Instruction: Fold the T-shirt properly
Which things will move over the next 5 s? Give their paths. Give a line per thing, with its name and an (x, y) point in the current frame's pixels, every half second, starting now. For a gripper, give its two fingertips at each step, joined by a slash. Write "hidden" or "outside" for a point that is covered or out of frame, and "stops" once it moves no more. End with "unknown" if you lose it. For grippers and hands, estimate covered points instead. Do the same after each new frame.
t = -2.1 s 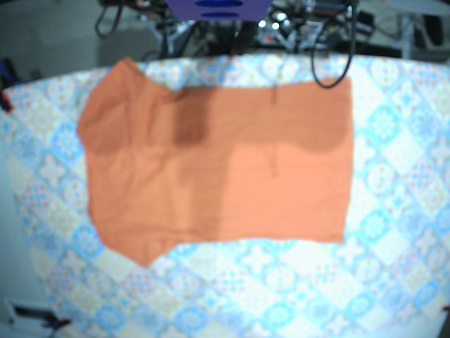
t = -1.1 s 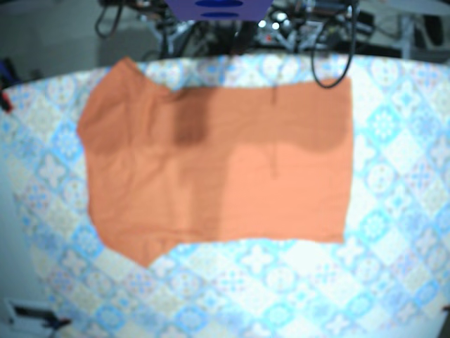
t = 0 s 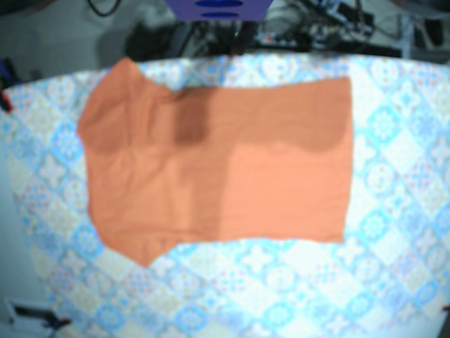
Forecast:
robot's left gripper: outside outside (430, 48)/(425, 42) (415, 86)/(412, 79) (395, 108)/(392, 101) (388, 110)/(386, 101) (389, 108)/(385, 94) stops
robot's right gripper: outside outside (57, 28)/(57, 29) (64, 80)/(61, 86) (67, 95)/(57, 111) (76, 94)/(67, 111) (74, 88)/(65, 104) (83, 87)/(74, 103) (93, 81)/(86, 98) (101, 82)/(94, 98) (110, 86)/(110, 87)

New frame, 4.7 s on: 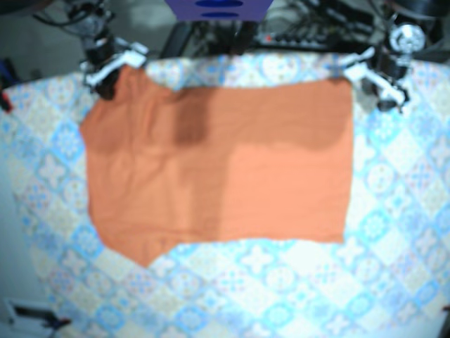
robot's left gripper: (389, 109)/(385, 95) (384, 103)/(380, 89) (393, 96)/(389, 82) (376, 93)/(372, 80) (371, 90)/(368, 76) (359, 89)/(356, 76) (348, 92)/(345, 79) (330, 95)/(327, 81) (328, 94)/(326, 81) (328, 85)/(328, 84) (320, 86)/(320, 85)
robot's right gripper: (109, 84)/(105, 96) (108, 87)/(108, 88) stops

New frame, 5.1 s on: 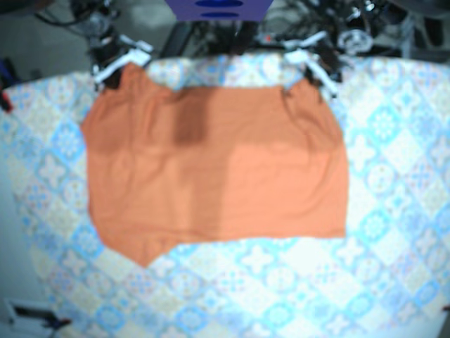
orange T-shirt: (212, 163) (213, 162) (215, 158) (217, 150) (218, 142) (216, 133) (218, 127) (219, 127) (218, 129) (217, 132) (221, 143)
robot's left gripper: (321, 87)/(320, 86) (336, 86)/(335, 85) (359, 81)/(359, 80) (374, 74)/(374, 73) (373, 62)/(373, 61) (374, 51)/(374, 50) (377, 43)/(377, 43) (378, 52)/(378, 51) (378, 62)/(378, 61) (380, 79)/(380, 78) (384, 99)/(384, 98)
robot's right gripper: (110, 87)/(110, 88) (114, 83)/(113, 83) (112, 75)/(112, 76) (96, 73)/(96, 73) (90, 67)/(90, 67) (88, 56)/(87, 56) (89, 54)/(89, 54) (85, 56)/(85, 57) (86, 67)/(86, 68) (88, 82)/(88, 82) (88, 103)/(88, 104)

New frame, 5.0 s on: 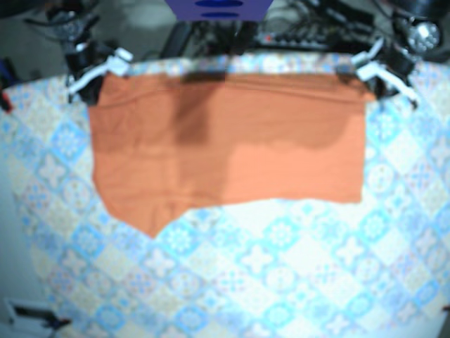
robot's left gripper: (384, 99)/(384, 98) (380, 107)/(379, 107) (387, 121)/(386, 120) (387, 123)/(387, 123) (384, 120)/(384, 119) (387, 115)/(387, 114) (389, 116)/(386, 113) (394, 125)/(383, 107) (403, 129)/(391, 112) (401, 117)/(389, 99) (398, 105)/(387, 87)
robot's right gripper: (88, 103)/(88, 104) (102, 116)/(101, 116) (100, 125)/(100, 126) (99, 126)/(99, 126) (95, 136)/(95, 136) (95, 140)/(95, 140) (100, 135)/(99, 137) (105, 123)/(96, 148) (96, 125)/(85, 156) (90, 103)/(78, 134) (90, 82)/(79, 113)

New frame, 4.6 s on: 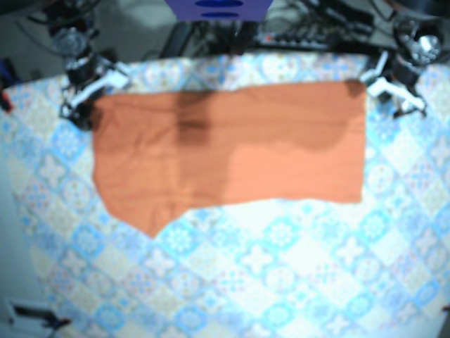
robot's left gripper: (400, 111)/(389, 94) (398, 105)/(387, 87) (398, 105)/(387, 87) (398, 105)/(387, 87) (390, 99)/(379, 81) (376, 87)/(367, 68) (371, 92)/(362, 74) (374, 100)/(365, 82) (373, 97)/(366, 84) (370, 91)/(369, 90) (367, 83)/(367, 82)
robot's right gripper: (89, 93)/(78, 124) (90, 86)/(79, 117) (98, 88)/(88, 119) (95, 93)/(85, 123) (96, 101)/(95, 104) (96, 101)/(95, 103) (96, 101)/(96, 103) (97, 101)/(96, 103) (97, 101)/(96, 103) (97, 101)/(96, 103) (98, 98)/(98, 99)

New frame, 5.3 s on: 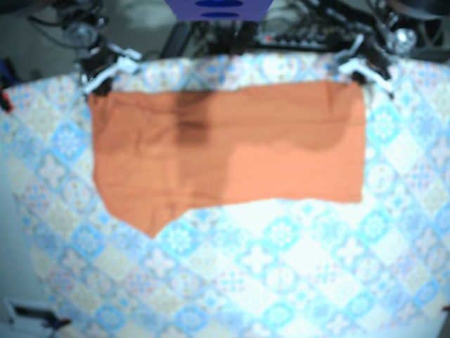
orange T-shirt: (222, 149) (226, 143) (229, 137) (229, 132) (232, 122) (234, 118) stops
robot's left gripper: (366, 80)/(365, 79) (373, 71)/(372, 70) (376, 68)/(376, 67) (381, 67)/(381, 66) (390, 65)/(390, 64) (393, 63)/(392, 60) (395, 67)/(392, 58) (395, 67)/(392, 58) (402, 75)/(398, 66) (410, 125)/(401, 119) (408, 170)/(401, 173)
robot's right gripper: (98, 93)/(98, 94) (99, 91)/(98, 92) (99, 85)/(99, 86) (99, 79)/(99, 80) (97, 75)/(97, 76) (98, 74)/(98, 75) (99, 68)/(96, 80) (93, 64)/(88, 79) (76, 77)/(69, 93) (48, 119)/(34, 132) (60, 199)/(41, 205)

